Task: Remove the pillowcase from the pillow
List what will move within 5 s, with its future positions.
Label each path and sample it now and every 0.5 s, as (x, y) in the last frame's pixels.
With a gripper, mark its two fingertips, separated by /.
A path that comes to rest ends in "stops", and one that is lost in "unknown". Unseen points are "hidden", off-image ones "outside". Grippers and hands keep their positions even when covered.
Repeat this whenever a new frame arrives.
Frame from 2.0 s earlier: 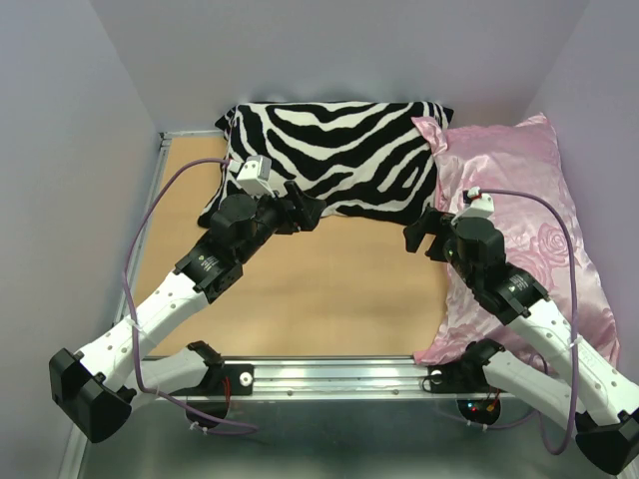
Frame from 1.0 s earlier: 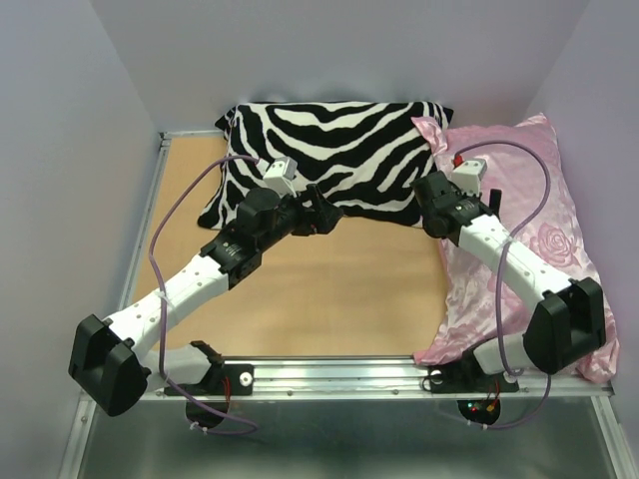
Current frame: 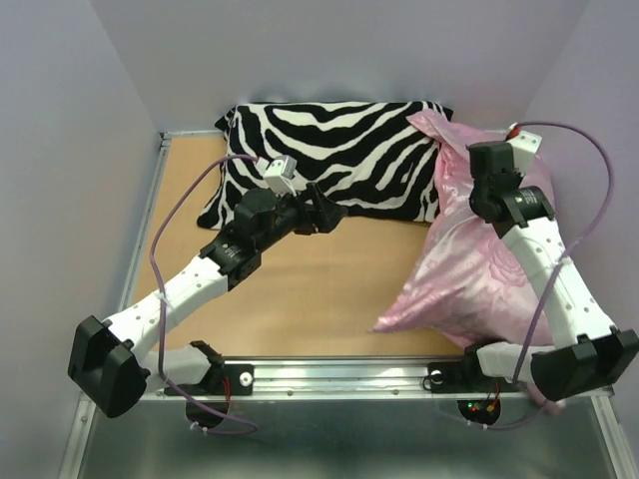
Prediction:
pink satin pillowcase: (482, 244) (466, 232) (439, 235) (434, 237) (427, 236) (408, 237) (362, 228) (362, 216) (366, 213) stops
robot's left gripper: (320, 208)/(346, 210) (335, 202)/(361, 207) (343, 159)/(369, 166) (365, 165)/(379, 167) (359, 208)/(359, 208) (364, 222)/(364, 222) (306, 161)/(306, 161) (309, 161)/(325, 157) (247, 173)/(271, 161) (248, 221)/(266, 212) (244, 216)/(244, 216)
robot's right gripper: (492, 193)/(492, 193) (469, 170)/(469, 170) (444, 173)/(444, 173) (437, 180)/(437, 180) (441, 178)/(441, 178) (417, 175)/(417, 175) (377, 157)/(397, 164) (372, 125)/(399, 130) (294, 211)/(326, 204) (292, 212)/(303, 210) (354, 196)/(356, 196)

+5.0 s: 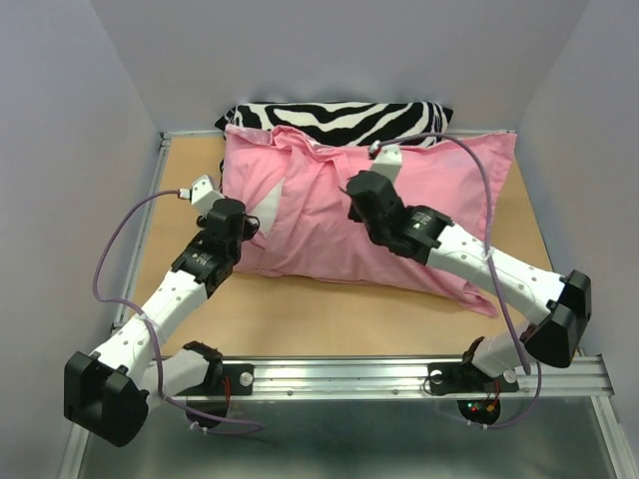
pink satin pillowcase: (366, 213) (366, 213) (367, 213) (369, 216) (371, 227) stops
white pillow: (359, 214) (359, 214) (360, 214) (362, 217) (365, 228) stops
robot's left gripper: (244, 216)/(244, 216) (245, 221)/(245, 221) (248, 222)/(248, 222) (252, 221)/(252, 221) (259, 238)/(259, 238) (256, 242)/(256, 242) (256, 239)/(256, 239) stops
robot's right gripper: (354, 196)/(356, 196) (293, 231)/(322, 225) (297, 221)/(302, 220) (352, 201)/(352, 201) (361, 233)/(361, 233) (350, 233)/(362, 231) (332, 228)/(356, 222) (307, 240)/(330, 231) (275, 235)/(302, 222) (287, 235)/(312, 223) (320, 223)/(328, 220)

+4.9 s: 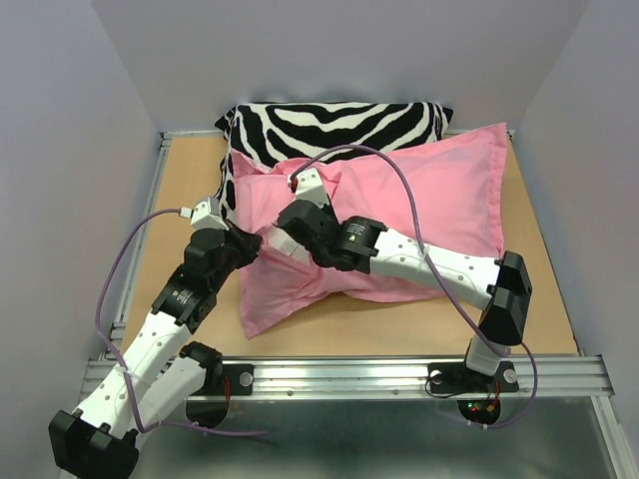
robot's left gripper: (258, 237)/(258, 237) (258, 237)/(258, 237) (259, 237)/(259, 237) (259, 237)/(259, 237) (259, 237)/(259, 237) (261, 240)/(261, 240) (264, 248)/(264, 248) (264, 248)/(264, 248) (264, 247)/(264, 247) (265, 249)/(265, 249) (265, 248)/(277, 244)
robot's right gripper: (311, 225)/(323, 221) (374, 200)/(379, 199) (306, 241)/(336, 231) (297, 233)/(328, 223) (305, 225)/(317, 221) (394, 210)/(395, 210) (379, 233)/(404, 232) (337, 204)/(366, 198) (295, 251)/(327, 235) (289, 255)/(321, 240) (305, 237)/(305, 237)

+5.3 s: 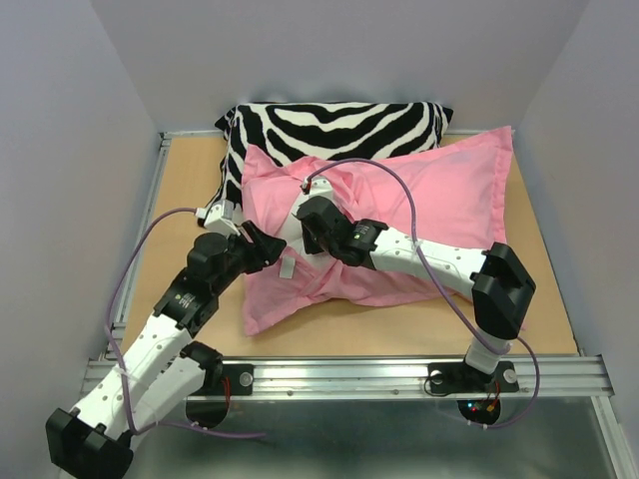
pink satin pillowcase: (376, 230) (376, 230) (372, 220) (383, 218) (396, 216) (403, 216) (416, 231) (430, 249) stops
white pillow: (368, 231) (368, 231) (366, 222) (376, 219) (389, 218) (396, 216) (406, 233) (417, 255) (417, 255) (417, 256) (410, 256)
robot's left gripper: (268, 246)/(284, 242) (285, 260)/(285, 260) (277, 257)/(277, 257) (276, 260)/(276, 260) (285, 266)/(285, 266) (291, 265)/(291, 265) (289, 245)/(295, 242) (285, 229)/(300, 224) (313, 212)/(337, 214) (317, 229)/(331, 232) (284, 203)/(284, 203)
robot's right gripper: (305, 237)/(305, 237) (307, 234)/(307, 234) (313, 200)/(313, 200) (347, 187)/(347, 187) (375, 186)/(375, 186) (382, 177)/(382, 177) (389, 229)/(389, 229) (383, 248)/(383, 248) (375, 251)/(375, 251) (372, 249)/(372, 249) (380, 254)/(380, 254)

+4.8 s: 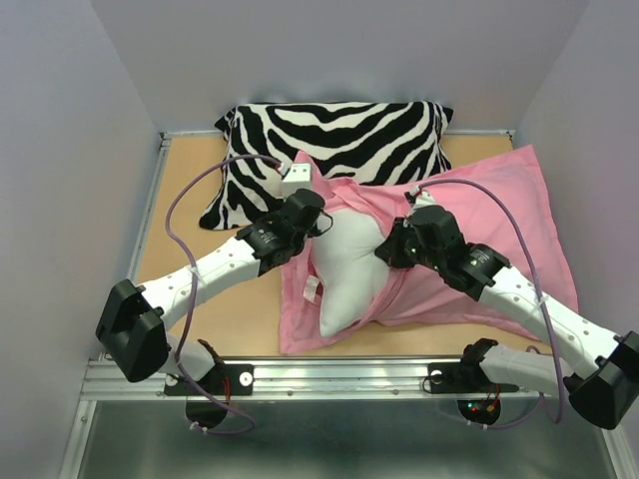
pink satin pillowcase: (433, 250) (423, 252) (425, 259) (429, 264) (429, 256) (427, 254) (427, 252) (424, 250) (419, 250) (414, 249) (423, 247)
white pillow: (415, 256) (406, 254) (404, 249) (403, 240) (400, 231) (396, 231) (394, 233) (390, 235) (385, 235) (382, 236) (387, 226)
robot's left gripper: (307, 215)/(307, 215) (281, 206)/(281, 206) (296, 209)/(296, 209) (305, 219)/(319, 216) (278, 218)/(299, 210) (295, 224)/(321, 214) (309, 226)/(333, 218) (309, 227)/(329, 223) (310, 225)/(331, 221) (321, 226)/(321, 226) (319, 205)/(320, 204)
robot's right gripper: (376, 251)/(376, 251) (389, 253)/(389, 253) (405, 211)/(405, 211) (395, 200)/(395, 200) (380, 193)/(380, 193) (367, 194)/(367, 194) (355, 202)/(355, 202) (347, 206)/(347, 206) (335, 213)/(335, 213) (328, 218)/(330, 218) (345, 204)/(376, 200)

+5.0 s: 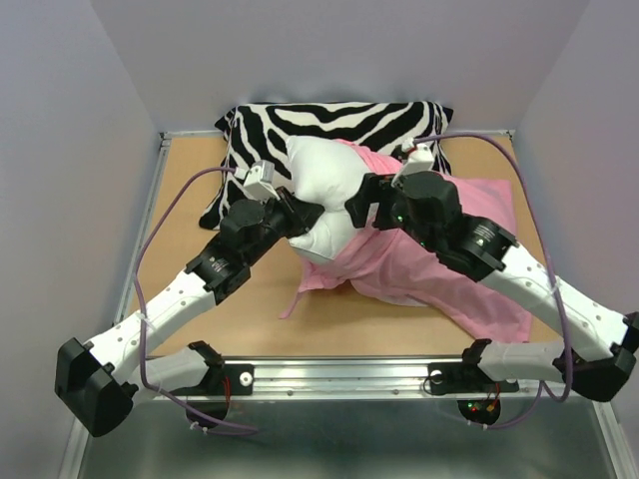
pink satin pillowcase: (423, 247) (421, 249) (417, 247) (409, 249) (401, 248) (409, 257) (409, 259) (408, 261) (384, 255) (392, 253) (393, 254)
white pillow: (387, 226) (386, 223) (383, 218) (369, 206) (364, 203) (367, 211) (366, 212) (363, 213) (346, 198) (351, 194) (352, 195)
robot's left gripper: (319, 206)/(320, 205) (315, 198)/(317, 197) (309, 189)/(312, 188) (282, 168)/(285, 167) (290, 168)/(293, 168) (298, 184)/(300, 185) (300, 189)/(303, 191) (288, 192)/(291, 193) (261, 147)/(265, 146) (273, 137)/(276, 135) (273, 137)/(276, 135)
robot's right gripper: (341, 205)/(372, 201) (374, 208)/(407, 208) (394, 223)/(398, 224) (420, 225)/(422, 225) (391, 221)/(416, 221) (366, 156)/(396, 155) (374, 141)/(378, 141) (420, 180)/(422, 180) (412, 148)/(436, 153) (320, 246)/(345, 237) (321, 237)/(330, 235)

